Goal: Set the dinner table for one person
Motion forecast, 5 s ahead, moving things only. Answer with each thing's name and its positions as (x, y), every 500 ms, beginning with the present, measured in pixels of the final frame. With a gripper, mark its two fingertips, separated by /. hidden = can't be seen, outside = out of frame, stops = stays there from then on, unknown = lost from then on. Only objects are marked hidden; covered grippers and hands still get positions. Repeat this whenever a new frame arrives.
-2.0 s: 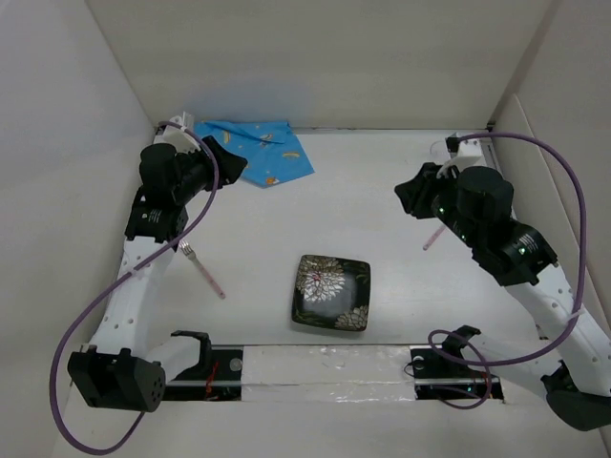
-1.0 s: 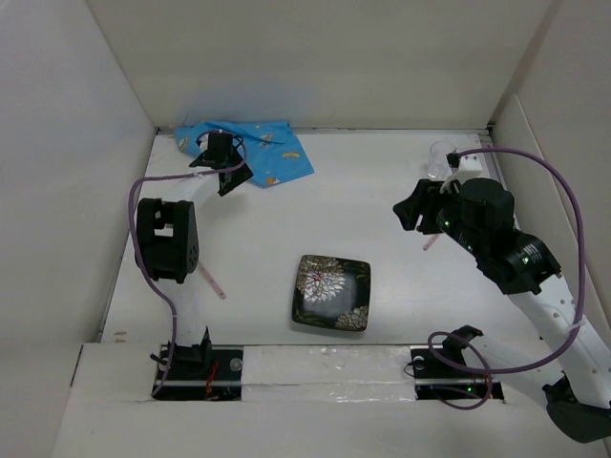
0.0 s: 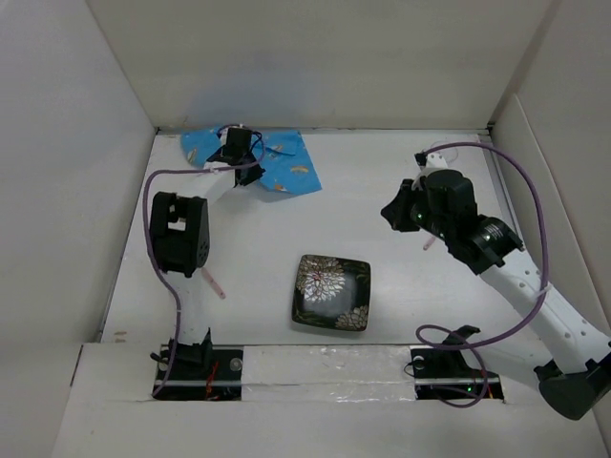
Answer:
blue patterned placemat: (256, 160) (307, 208) (311, 211) (311, 211) (309, 210) (285, 154) (317, 195) (324, 203) (301, 175) (271, 139) (291, 174)
robot's left gripper: (257, 176)/(260, 175) (280, 194)/(295, 192) (246, 208)/(263, 202) (228, 223)/(249, 214) (243, 207)/(245, 206) (212, 71)/(231, 63) (233, 197)/(253, 194) (246, 223)/(267, 217) (256, 196)/(258, 195) (207, 123)/(223, 118) (213, 220)/(230, 216)
robot's right gripper: (382, 210)/(382, 210) (361, 211)/(380, 213) (360, 223)/(379, 227) (369, 226)/(388, 231) (371, 226)/(371, 226) (368, 125)/(368, 125) (395, 208)/(395, 208) (397, 198)/(397, 198) (360, 177)/(360, 177) (379, 133)/(379, 133) (391, 195)/(391, 195)

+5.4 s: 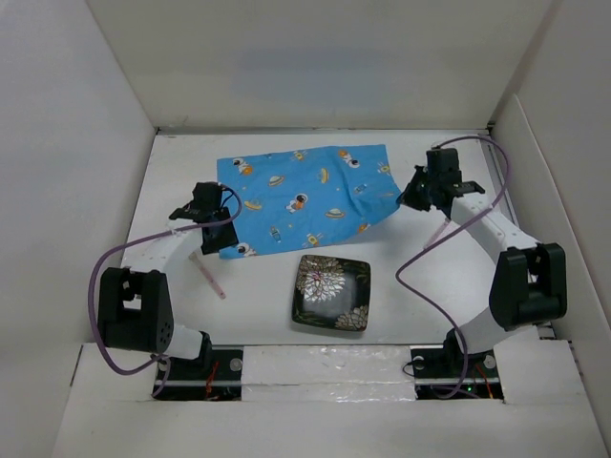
blue patterned placemat: (305, 198) (312, 201) (313, 201) (318, 189) (316, 175) (312, 142) (308, 146) (309, 184) (313, 198) (314, 208) (316, 213)
robot's left gripper: (219, 249)/(232, 244) (218, 257)/(231, 251) (226, 254)/(230, 252) (224, 193)/(226, 192) (182, 91)/(185, 89) (204, 107)/(206, 105) (196, 115)/(198, 114) (218, 202)/(220, 201) (221, 237)/(223, 235) (218, 248)/(220, 246) (221, 257)/(223, 255)
robot's right gripper: (399, 200)/(399, 200) (408, 211)/(408, 211) (405, 210)/(405, 210) (407, 190)/(407, 190) (442, 116)/(442, 116) (422, 96)/(422, 96) (422, 104)/(422, 104) (397, 196)/(397, 196) (402, 227)/(402, 227) (408, 242)/(408, 242) (410, 250)/(410, 250)

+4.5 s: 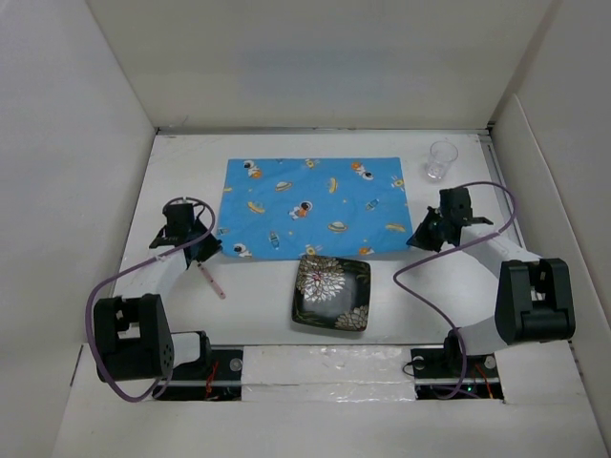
black floral square plate: (331, 293) (331, 293) (331, 293) (331, 293) (326, 291) (319, 242) (314, 196) (315, 204) (315, 210) stops
robot's left gripper: (218, 248)/(220, 246) (221, 257)/(223, 255) (215, 227)/(217, 225) (257, 192)/(265, 190) (274, 200)/(286, 200) (253, 178)/(275, 175) (256, 181)/(277, 178) (257, 185)/(278, 183) (258, 188)/(278, 186) (267, 187)/(269, 186) (260, 194)/(270, 193)
robot's right gripper: (408, 242)/(408, 242) (410, 250)/(410, 250) (400, 239)/(400, 239) (359, 291)/(372, 295) (355, 291)/(355, 291) (357, 226)/(357, 226) (339, 192)/(339, 192) (338, 201)/(338, 201) (337, 205)/(348, 211) (418, 150)/(418, 150) (457, 152)/(466, 160)

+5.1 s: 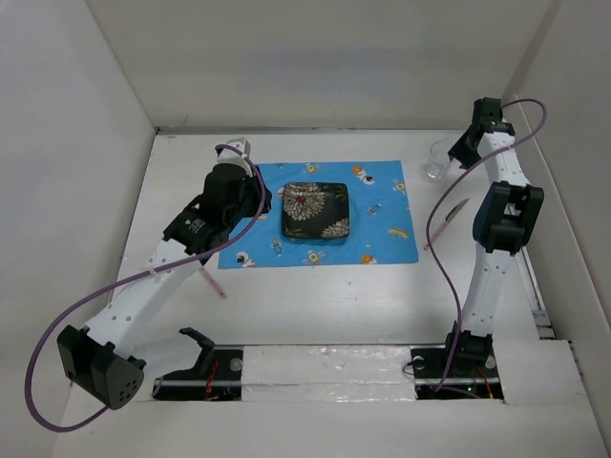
clear drinking glass: (441, 160) (437, 162) (383, 148) (384, 157) (386, 167) stops
pink-handled knife: (446, 224) (446, 224) (446, 224) (446, 224) (446, 224) (446, 224) (446, 224) (445, 221) (430, 180) (368, 218) (363, 221)
robot's left gripper: (260, 194)/(270, 193) (261, 195)/(271, 194) (257, 193)/(271, 191) (256, 196)/(271, 194) (257, 199)/(272, 198) (261, 199)/(271, 198) (267, 205)/(272, 205) (265, 206)/(270, 206) (263, 205)/(269, 205) (241, 209)/(256, 204) (198, 239)/(212, 229)
robot's right gripper: (455, 160)/(462, 166) (457, 159)/(457, 159) (402, 145)/(402, 145) (401, 154)/(401, 154) (399, 162)/(403, 163) (428, 169)/(428, 169) (438, 223)/(449, 230) (441, 229)/(441, 229) (423, 169)/(423, 169) (369, 230)/(369, 230) (364, 229)/(364, 229)

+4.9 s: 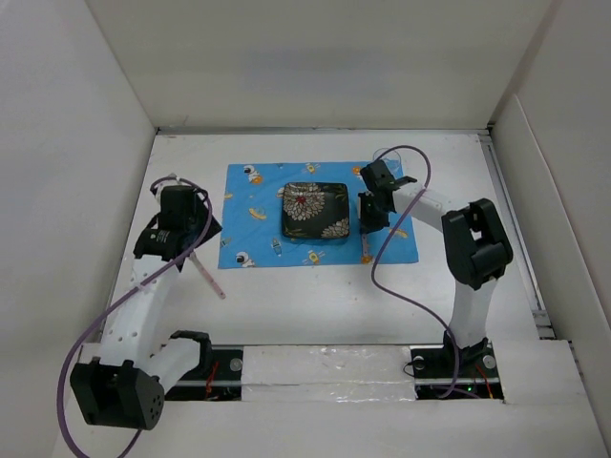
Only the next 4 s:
pink-handled fork: (201, 269) (201, 269) (201, 269) (202, 269) (223, 206) (250, 207) (262, 213) stops
robot's left gripper: (202, 233)/(215, 225) (194, 264)/(208, 252) (197, 282)/(211, 271) (205, 276)/(208, 273) (224, 208)/(228, 207) (255, 213)/(260, 213) (261, 220)/(265, 220) (251, 218)/(269, 217) (241, 134)/(259, 129)
robot's right gripper: (364, 232)/(364, 232) (359, 221)/(371, 222) (356, 196)/(371, 197) (351, 203)/(366, 203) (365, 202)/(365, 202) (376, 218)/(384, 219) (381, 224)/(390, 225) (382, 224)/(391, 225) (410, 159)/(410, 159)

